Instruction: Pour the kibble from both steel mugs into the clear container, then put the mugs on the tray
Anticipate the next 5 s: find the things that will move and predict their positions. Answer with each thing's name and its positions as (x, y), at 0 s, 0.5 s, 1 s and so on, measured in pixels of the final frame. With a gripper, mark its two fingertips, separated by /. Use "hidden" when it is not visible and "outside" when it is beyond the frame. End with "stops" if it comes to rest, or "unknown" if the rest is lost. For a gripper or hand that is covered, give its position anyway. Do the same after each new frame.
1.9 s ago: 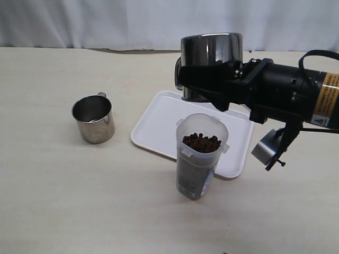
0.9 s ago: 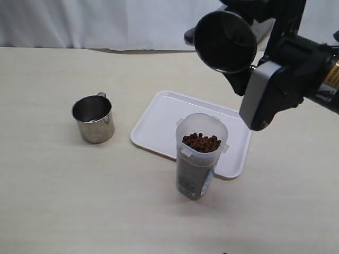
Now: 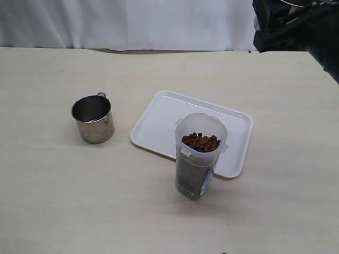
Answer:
steel mug: (286, 12) (287, 12) (297, 41) (268, 85) (248, 107) (240, 111) (238, 113) (235, 114) stops
robot's right gripper: outside outside (273, 36)/(307, 29) (245, 88)/(268, 84) (226, 98)/(246, 91) (221, 107)/(239, 100) (220, 107)/(237, 100) (215, 104)/(234, 95) (216, 102)/(235, 94) (217, 95)/(236, 84) (234, 74)/(247, 67)

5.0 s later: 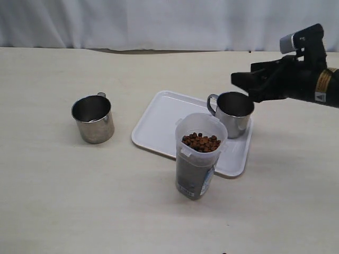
steel mug: (94, 119) (94, 119) (94, 119) (94, 119) (94, 119) (94, 119) (94, 119) (94, 119) (96, 119) (112, 93) (141, 95)
robot's left gripper: outside outside outside outside outside (9, 129)/(9, 129) (55, 136)/(55, 136) (68, 125)/(83, 143) (104, 107)/(118, 127) (107, 86)/(121, 103) (165, 89)/(174, 108)
robot's right gripper: (234, 74)/(247, 67) (303, 49)/(306, 48) outside outside outside stops

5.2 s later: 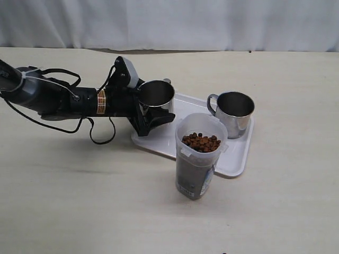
steel mug: (157, 104) (158, 114) stops
robot's left gripper: (166, 96)/(175, 115) (167, 106)/(176, 123) (169, 100)/(179, 120) (164, 94)/(172, 117) (142, 81)/(146, 95) (60, 19)/(60, 19) outside outside outside outside outside

